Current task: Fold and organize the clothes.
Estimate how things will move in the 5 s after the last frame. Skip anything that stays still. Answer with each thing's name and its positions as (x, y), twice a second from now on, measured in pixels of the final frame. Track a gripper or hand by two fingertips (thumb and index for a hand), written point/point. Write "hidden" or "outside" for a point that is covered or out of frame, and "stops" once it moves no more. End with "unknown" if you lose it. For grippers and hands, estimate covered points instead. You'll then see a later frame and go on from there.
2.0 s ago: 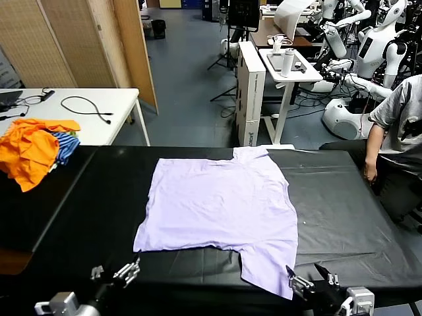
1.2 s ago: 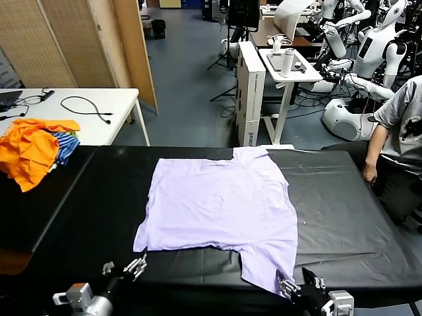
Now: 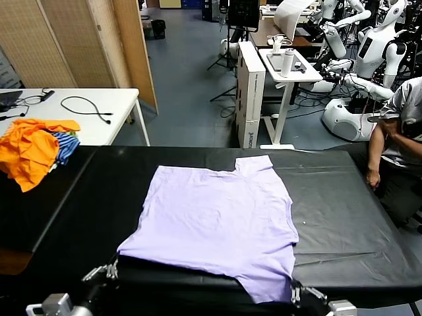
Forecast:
lavender t-shirt: (220, 223) (220, 212) (220, 203) (221, 201) (222, 199) (222, 199) (222, 199) (220, 201) (216, 214) (212, 223) (211, 224)
hand on the right: (390, 120)/(379, 120) (381, 128)/(373, 128) (382, 129)/(373, 128) (382, 129)/(373, 128) (382, 129)/(373, 128) (382, 129)/(373, 128) (382, 129)/(373, 128) (382, 129)/(373, 128) (386, 126)/(377, 125) (384, 130)/(374, 128) (382, 131)/(374, 129)
robot's left gripper: (121, 247)/(123, 246) (134, 221)/(136, 221) (138, 208)/(141, 208) (143, 207)/(145, 207) (139, 209)/(158, 207) (136, 221)/(161, 219) (147, 224)/(154, 223) (143, 225)/(145, 225) (131, 238)/(134, 238) (123, 255)/(133, 254) (102, 251)/(132, 249)
robot's right gripper: (290, 258)/(287, 258) (284, 227)/(281, 228) (281, 210)/(279, 210) (286, 204)/(284, 204) (302, 212)/(277, 213) (313, 230)/(286, 231) (298, 232)/(289, 233) (299, 237)/(296, 237) (296, 255)/(294, 256) (299, 263)/(284, 266) (304, 243)/(275, 248)

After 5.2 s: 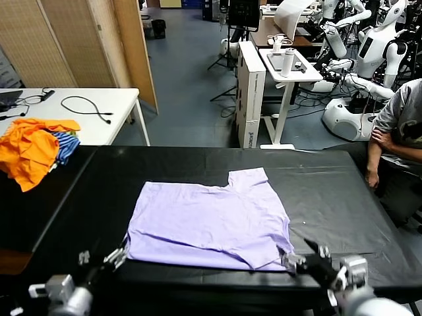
robot's left gripper: (103, 235)/(132, 232) (124, 196)/(148, 193) (134, 182)/(155, 180) (134, 185)/(155, 183) (144, 183)/(157, 182) (150, 186)/(152, 186) (150, 188)/(152, 188) (151, 190)/(153, 190) (151, 191)/(153, 191) (145, 188)/(148, 188) (141, 183)/(143, 183)
robot's right gripper: (302, 217)/(275, 222) (291, 179)/(267, 180) (288, 175)/(266, 176) (283, 176)/(262, 177) (279, 177)/(262, 178) (270, 178)/(268, 178) (270, 179)/(265, 179) (277, 178)/(257, 179) (266, 180)/(264, 180) (270, 176)/(268, 176) (270, 179)/(268, 180)

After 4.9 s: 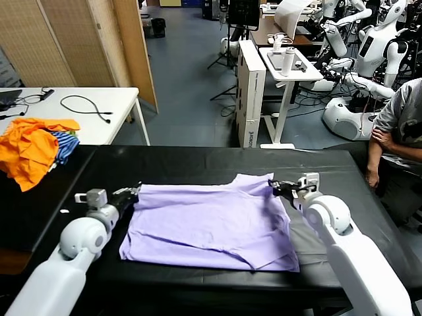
lavender t-shirt: (211, 224) (210, 231) (209, 238) (208, 241) (208, 241) (208, 241) (208, 241) (208, 241) (207, 235) (205, 231) (205, 230)
robot's left gripper: (142, 183)/(144, 183) (139, 194)/(141, 194) (133, 207)/(135, 207) (130, 220)/(133, 220) (110, 227)/(137, 225) (117, 214)/(143, 211) (119, 219)/(143, 215) (129, 219)/(142, 218) (133, 213)/(135, 212) (115, 211)/(136, 208) (115, 226)/(139, 221)
robot's right gripper: (271, 179)/(268, 179) (273, 193)/(271, 194) (280, 216)/(278, 217) (278, 233)/(276, 233) (291, 223)/(266, 229) (292, 209)/(269, 211) (294, 210)/(272, 210) (283, 212)/(280, 212) (280, 203)/(278, 203) (290, 197)/(272, 197) (302, 202)/(278, 203)

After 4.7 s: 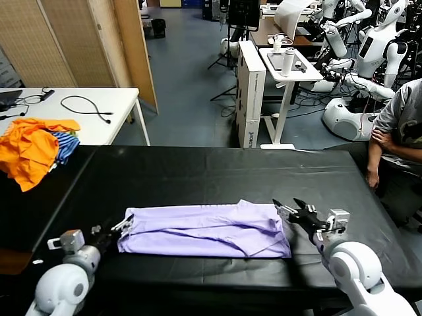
lavender t-shirt: (205, 230) (205, 230) (198, 230) (192, 229) (187, 229) (187, 227) (188, 226) (189, 225) (190, 226) stops
robot's left gripper: (112, 218)/(136, 214) (117, 228)/(141, 222) (125, 230)/(145, 225) (134, 227)/(136, 227) (108, 216)/(111, 216) (103, 211)/(106, 211) (173, 212)/(175, 212) (201, 209)/(204, 209) (207, 211)/(209, 211) (208, 217)/(230, 216) (169, 203)/(194, 203)
robot's right gripper: (297, 196)/(273, 197) (303, 208)/(278, 210) (304, 213)/(279, 214) (301, 216)/(276, 217) (299, 216)/(274, 218) (300, 220)/(275, 221) (307, 227)/(281, 227) (309, 228)/(283, 228) (304, 227)/(278, 228) (285, 219)/(260, 224) (244, 218)/(220, 229)

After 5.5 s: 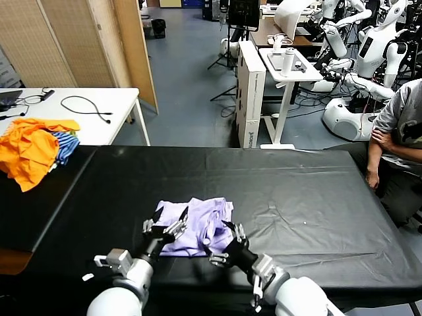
lavender t-shirt: (192, 228) (192, 228) (192, 228) (197, 231) (201, 233) (202, 233) (202, 232) (209, 229) (214, 227) stops
robot's left gripper: (165, 207)/(190, 207) (164, 209)/(190, 209) (164, 210)/(190, 209) (166, 211)/(192, 210) (167, 212)/(193, 212) (164, 215)/(190, 214) (163, 216)/(189, 215) (163, 216)/(188, 215) (161, 215)/(186, 214) (162, 215)/(186, 212) (168, 220)/(188, 214)
robot's right gripper: (221, 219)/(199, 241) (212, 227)/(196, 246) (211, 237)/(209, 239) (237, 239)/(233, 242) (256, 218)/(231, 228) (251, 199)/(229, 203) (238, 202)/(227, 203) (237, 200)/(234, 201) (251, 206)/(240, 207) (268, 197)/(243, 199) (274, 198)/(249, 199)

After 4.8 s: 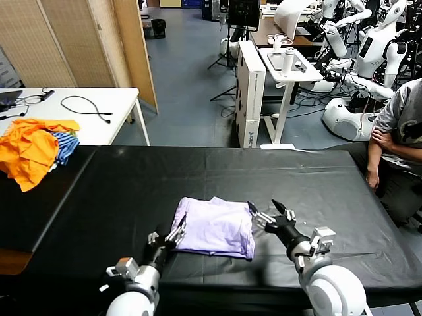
lavender t-shirt: (214, 227) (214, 227) (214, 227) (186, 224) (89, 200) (125, 216) (162, 232) (163, 232) (170, 231) (195, 220) (219, 209)
robot's left gripper: (165, 219)/(186, 215) (170, 220)/(189, 214) (176, 219)/(188, 214) (165, 213)/(168, 212) (79, 188)/(83, 189) (131, 198)/(134, 199) (195, 222)/(205, 225) (142, 188)/(170, 192) (132, 190)/(161, 194) (133, 194)/(161, 197) (132, 196)/(160, 198)
robot's right gripper: (271, 197)/(246, 199) (275, 200)/(250, 200) (276, 201)/(251, 201) (275, 202)/(250, 203) (270, 204)/(246, 205) (274, 207)/(249, 208) (257, 214)/(234, 215) (216, 230)/(194, 231) (201, 233)/(198, 233) (241, 207)/(239, 207) (273, 188)/(253, 192)

